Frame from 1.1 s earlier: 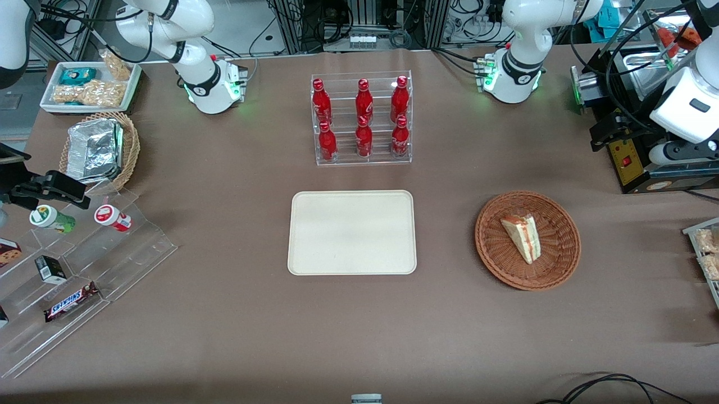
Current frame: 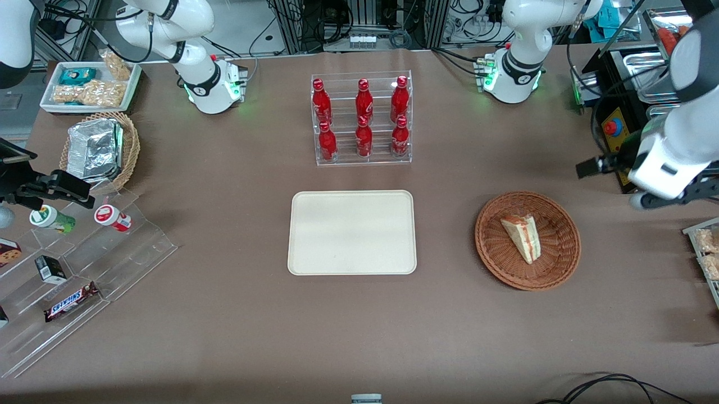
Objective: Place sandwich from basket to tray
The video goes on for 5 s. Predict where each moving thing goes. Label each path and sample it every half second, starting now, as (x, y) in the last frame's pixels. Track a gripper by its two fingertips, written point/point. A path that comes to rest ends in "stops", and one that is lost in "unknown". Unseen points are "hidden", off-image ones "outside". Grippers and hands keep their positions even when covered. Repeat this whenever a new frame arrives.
wrapped triangular sandwich: (522, 237) (522, 237) (522, 237) (522, 237) (522, 237) (524, 242) (494, 240) (407, 233) (358, 233) (356, 244) (355, 247)
gripper: (580, 174)/(622, 164) (553, 214)/(587, 202) (540, 237)/(567, 218) (518, 243)/(542, 224) (509, 241)/(531, 223) (516, 238)/(524, 229) (497, 235)/(504, 231) (394, 216)/(399, 215) (361, 225)/(366, 225) (351, 237)/(361, 235) (345, 245)/(374, 236)

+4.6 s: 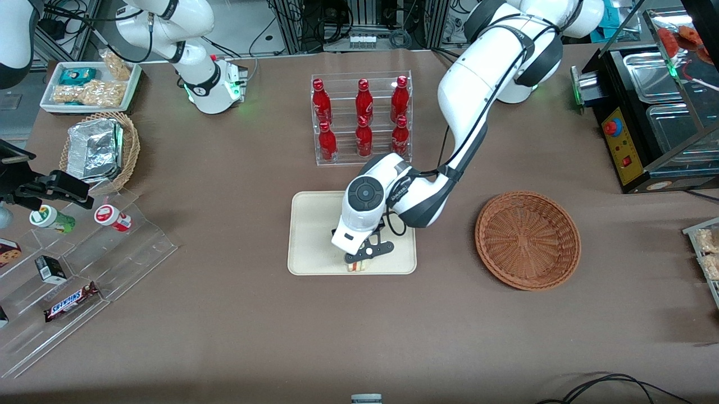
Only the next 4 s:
gripper: (348, 239)/(364, 235) (353, 246)/(383, 236) (411, 235)/(447, 223) (526, 186)/(566, 177) (574, 182)/(615, 171) (595, 149)/(642, 144) (599, 139)/(647, 134) (600, 146)/(649, 141) (598, 150)/(646, 144)

